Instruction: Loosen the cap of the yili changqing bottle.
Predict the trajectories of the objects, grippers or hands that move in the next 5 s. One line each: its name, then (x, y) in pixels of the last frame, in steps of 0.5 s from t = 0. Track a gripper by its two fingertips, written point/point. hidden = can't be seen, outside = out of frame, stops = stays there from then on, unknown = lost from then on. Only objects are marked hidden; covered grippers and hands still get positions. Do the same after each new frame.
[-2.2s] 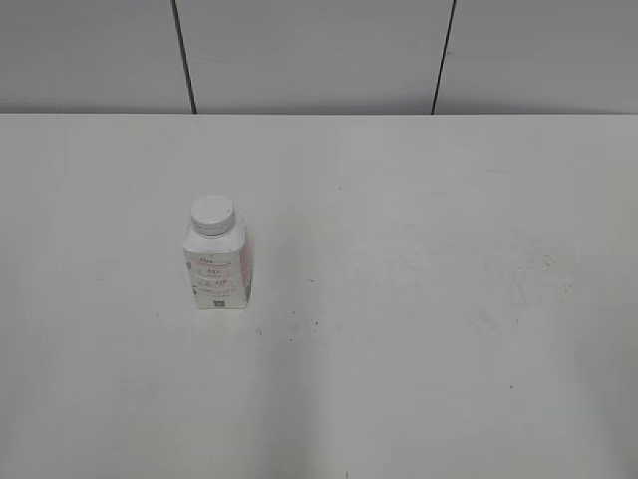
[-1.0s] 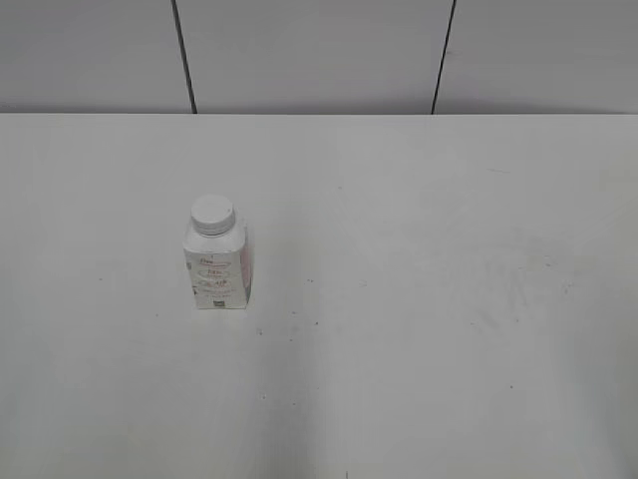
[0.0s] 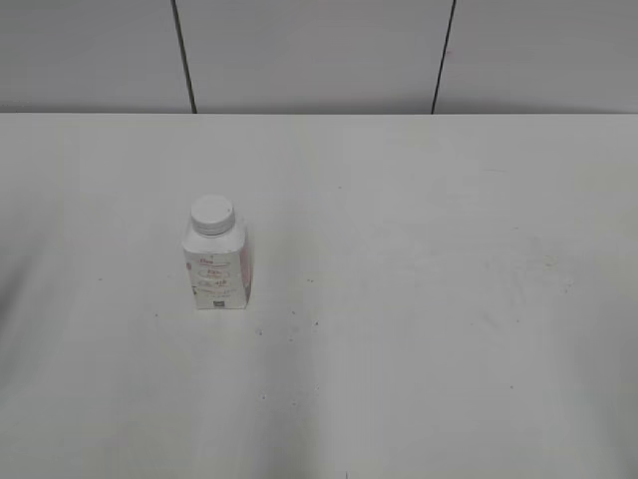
white Yili Changqing bottle: (217, 263) (217, 263) (217, 263) (217, 263) (217, 263) (217, 263) (217, 263) (217, 263) (232, 266) (251, 269) (285, 275)
white round bottle cap: (212, 213) (212, 213) (212, 213) (212, 213) (212, 213) (212, 213) (212, 213) (212, 213) (228, 214) (249, 216) (285, 223)
robot's left gripper: outside outside (11, 206)/(37, 214) (142, 240)/(165, 266) (194, 230)/(212, 280) (220, 243)/(230, 287) (230, 246)/(234, 287) (228, 258)/(230, 297) (238, 260)/(240, 287) (266, 268)/(267, 295) (346, 265)/(348, 296)

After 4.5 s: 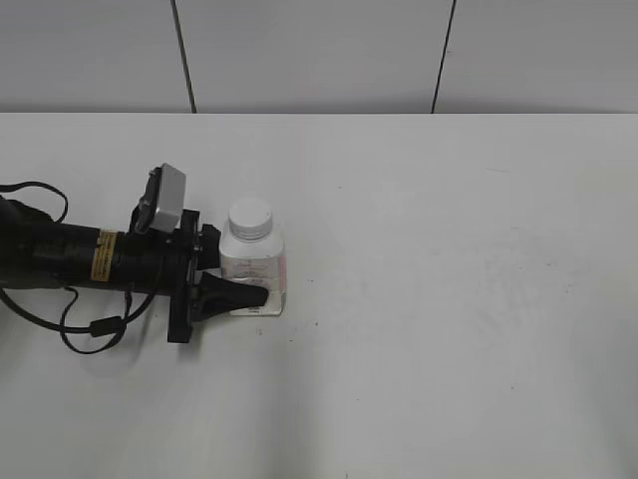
white Yili Changqing bottle: (252, 269) (286, 276) (320, 282) (333, 284) stops
white round bottle cap: (250, 217) (286, 224) (322, 231) (336, 234) stops
robot's left gripper: (269, 267)/(270, 294) (348, 265)/(350, 295) (343, 284)/(346, 313) stops
robot's right gripper: outside outside outside outside outside outside (291, 29)/outside outside (611, 169)/outside (487, 148)/(549, 168) (346, 169)/(407, 185)

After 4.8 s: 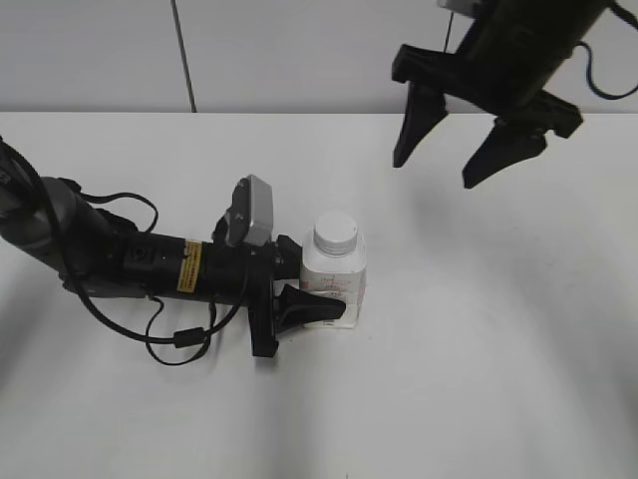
white round bottle cap: (336, 230) (336, 230) (336, 230) (336, 230) (336, 230) (336, 230) (336, 229) (336, 228) (335, 227) (337, 213) (340, 209)
robot's right gripper: (395, 163)/(456, 181) (311, 194)/(372, 207) (296, 229)/(357, 237) (307, 231)/(353, 236) (312, 231)/(352, 235) (316, 238)/(349, 230) (326, 244)/(342, 221) (336, 247)/(338, 219) (338, 241)/(331, 212) (340, 229)/(332, 200) (346, 224)/(331, 195)

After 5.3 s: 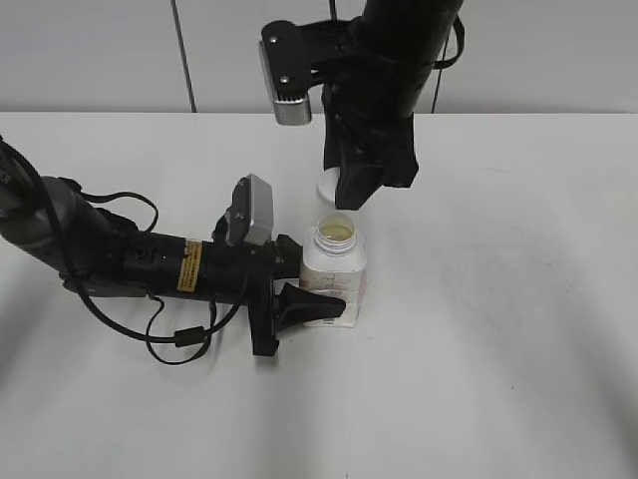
white round bottle cap: (338, 185) (354, 179) (458, 199) (539, 230) (544, 251) (544, 262) (542, 268) stops
robot's left gripper: (343, 280)/(347, 307) (343, 280)/(347, 307) (343, 280)/(347, 308) (343, 280)/(347, 307) (343, 280)/(347, 307) (343, 280)/(348, 307) (343, 279)/(348, 306) (350, 266)/(355, 306) (352, 244)/(359, 290) (354, 176)/(362, 224) (194, 76)/(230, 113)
robot's right gripper: (345, 204)/(332, 173) (347, 191)/(358, 165) (443, 170)/(470, 162) (526, 234)/(556, 233) (526, 254)/(557, 253) (527, 267)/(557, 266) (519, 267)/(564, 266) (516, 236)/(560, 237) (518, 213)/(562, 215) (519, 170)/(563, 174) (526, 129)/(571, 134)

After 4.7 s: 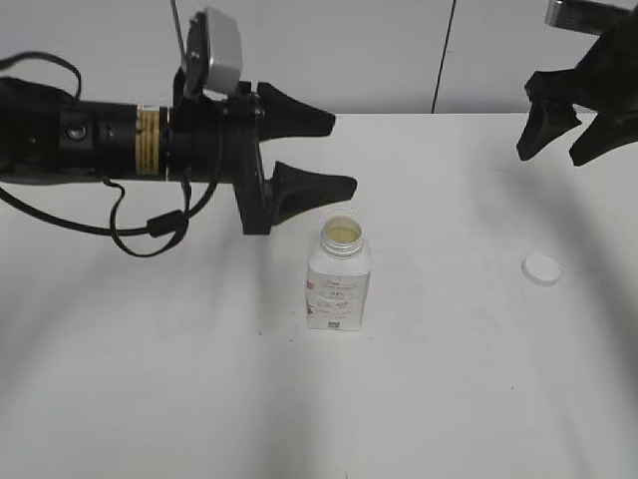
robot's left gripper: (337, 128)/(351, 176) (121, 98)/(168, 122) (111, 107)/(167, 111) (33, 140)/(90, 145) (4, 211)/(54, 216) outside outside outside stops
robot's right gripper: (522, 156)/(567, 160) (530, 109)/(575, 114) (538, 91)/(585, 97) (614, 118)/outside outside outside outside stops

